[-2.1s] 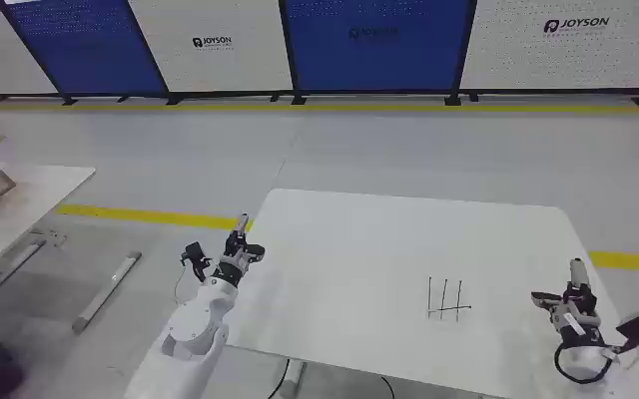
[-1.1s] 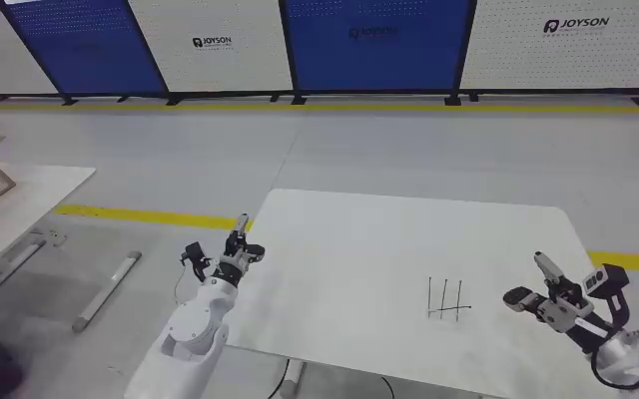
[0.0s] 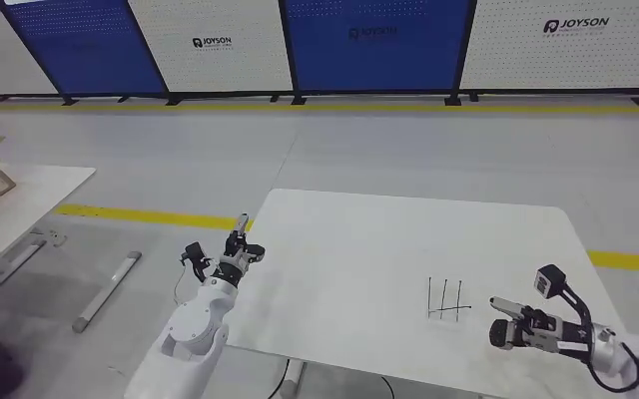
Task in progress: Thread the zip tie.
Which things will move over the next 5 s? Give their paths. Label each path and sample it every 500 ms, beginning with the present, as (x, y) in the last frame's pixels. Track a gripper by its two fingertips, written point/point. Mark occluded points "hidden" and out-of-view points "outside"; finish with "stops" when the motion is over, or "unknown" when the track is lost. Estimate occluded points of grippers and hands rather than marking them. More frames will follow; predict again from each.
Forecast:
robot's right gripper: (492, 300)/(489, 334) (474, 296)/(487, 322) (471, 297)/(484, 322) (466, 298)/(479, 320) (467, 301)/(477, 319) (467, 303)/(474, 316) (466, 305)/(470, 314) (474, 309)/(474, 309) (469, 299)/(476, 313) (462, 295)/(473, 308) (460, 295)/(467, 303)

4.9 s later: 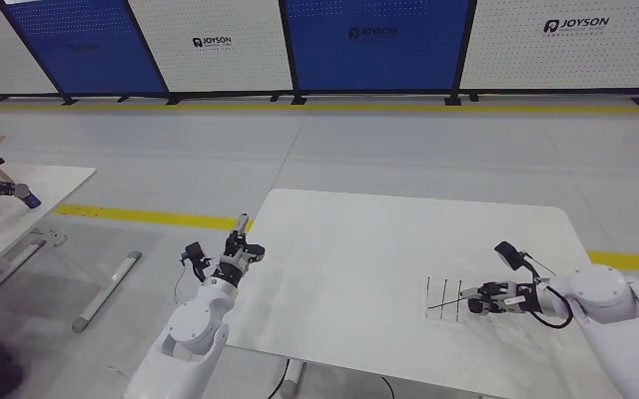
black zip tie: (448, 302) (446, 300) (448, 298) (458, 301) (461, 300) (456, 306) (459, 286) (448, 271) (435, 262) (425, 257) (409, 258)
robot's left gripper: (257, 245)/(244, 211) (257, 245)/(244, 211) (257, 245)/(245, 211) (257, 245)/(244, 211) (257, 245)/(244, 211) (257, 245)/(245, 211) (257, 245)/(244, 211) (257, 245)/(244, 211) (255, 240)/(244, 207) (281, 233)/(276, 193) (316, 259)/(311, 214)
robot's right gripper: (459, 294)/(468, 304) (463, 298)/(463, 299) (467, 297)/(467, 298) (475, 301)/(475, 302) (478, 300)/(478, 300) (477, 306)/(477, 306) (480, 288)/(480, 288) (469, 274)/(469, 274) (460, 270)/(461, 270) (446, 260)/(447, 260) (419, 263)/(419, 263)

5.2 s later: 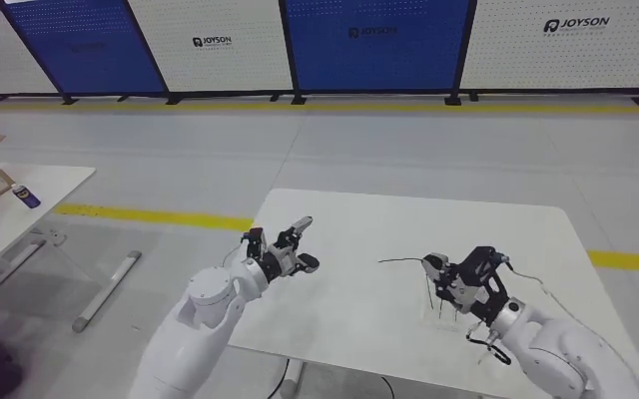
black zip tie: (401, 259) (388, 261) (382, 263) (376, 264) (371, 265) (371, 267) (371, 269) (369, 266) (367, 263) (361, 261) (346, 260)
robot's left gripper: (316, 259)/(311, 214) (342, 273)/(333, 223) (354, 284)/(344, 233) (369, 289)/(364, 238) (376, 295)/(370, 241) (379, 293)/(370, 237) (380, 274)/(376, 251) (377, 264)/(377, 264) (373, 261)/(373, 260) (361, 259)/(361, 259) (345, 251)/(345, 250)
robot's right gripper: (421, 260)/(421, 260) (400, 268)/(400, 268) (398, 265)/(398, 264) (389, 267)/(390, 267) (389, 267)/(389, 266) (387, 270)/(387, 270) (389, 271)/(389, 271) (385, 272)/(386, 272) (383, 279)/(395, 260) (394, 293)/(438, 248) (399, 291)/(444, 249)

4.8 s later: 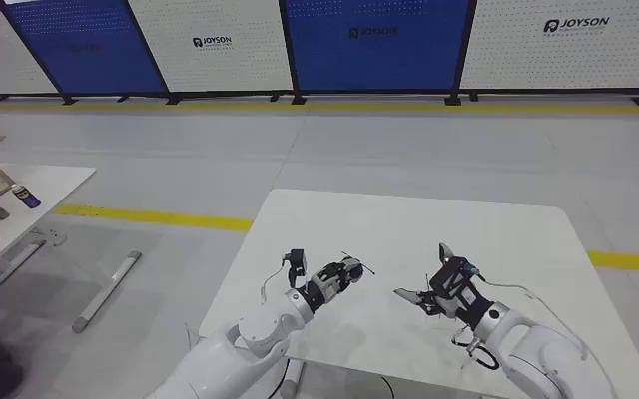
black zip tie: (358, 262) (335, 258) (343, 258) (342, 256) (342, 256) (345, 252) (352, 233) (350, 243) (346, 262) stops
robot's left gripper: (360, 259)/(360, 258) (336, 255)/(336, 254) (344, 253)/(344, 253) (344, 253)/(344, 253) (344, 253)/(344, 253) (346, 252)/(346, 252) (354, 225)/(354, 224) (349, 241)/(349, 241) (347, 261)/(347, 261) stops
robot's right gripper: (395, 293)/(439, 248) (405, 284)/(451, 252) (409, 281)/(443, 265) (409, 284)/(453, 264) (423, 291)/(473, 259) (423, 291)/(473, 259) (423, 291)/(473, 259) (423, 291)/(473, 259) (423, 291)/(473, 259) (420, 285)/(473, 265) (417, 287)/(471, 278)

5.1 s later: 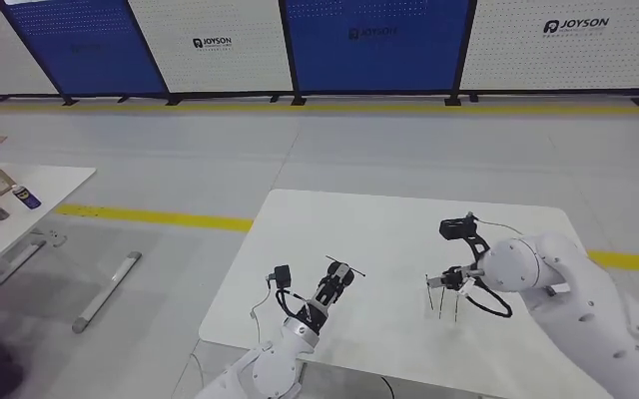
black zip tie: (442, 298) (442, 298) (442, 298) (442, 298) (442, 298) (442, 299) (442, 299) (442, 299) (443, 299) (444, 293) (462, 282)
robot's right gripper: (427, 284)/(483, 277) (428, 278)/(485, 271) (426, 281)/(481, 277) (414, 286)/(468, 280) (426, 291)/(459, 291) (432, 297)/(458, 297) (434, 297)/(454, 297) (438, 299)/(442, 299) (441, 299)/(442, 299) (443, 294)/(444, 294) (463, 279)/(464, 279)

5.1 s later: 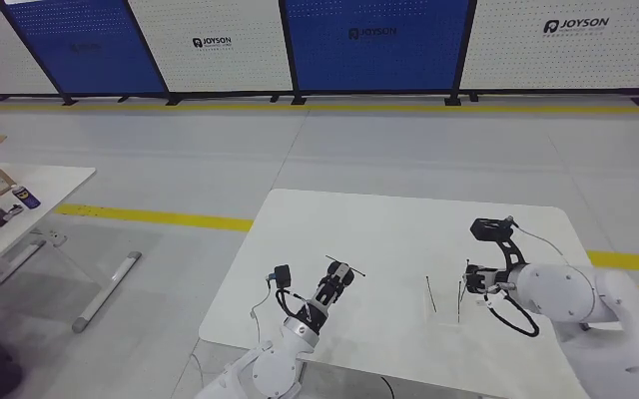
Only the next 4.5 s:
black zip tie: (345, 265) (345, 265) (345, 265) (346, 263) (349, 256) (350, 250) (349, 241) (353, 237) stops
black zip tie: (465, 280) (465, 280) (461, 277) (451, 266) (444, 254) (435, 243) (421, 238) (410, 235) (402, 235) (399, 235)
robot's left gripper: (348, 261)/(348, 261) (348, 261)/(348, 261) (348, 261)/(348, 261) (348, 261)/(348, 261) (351, 252)/(351, 252) (352, 247)/(352, 247) (351, 239)/(351, 239) (355, 233)/(355, 233) stops
robot's right gripper: (463, 279)/(464, 279) (463, 279)/(464, 279) (463, 279)/(464, 279) (443, 249)/(444, 249) (440, 242)/(440, 242) (437, 240)/(437, 240) (423, 234)/(423, 234) (408, 227)/(409, 227) (402, 230)/(402, 230) (399, 231)/(399, 231)

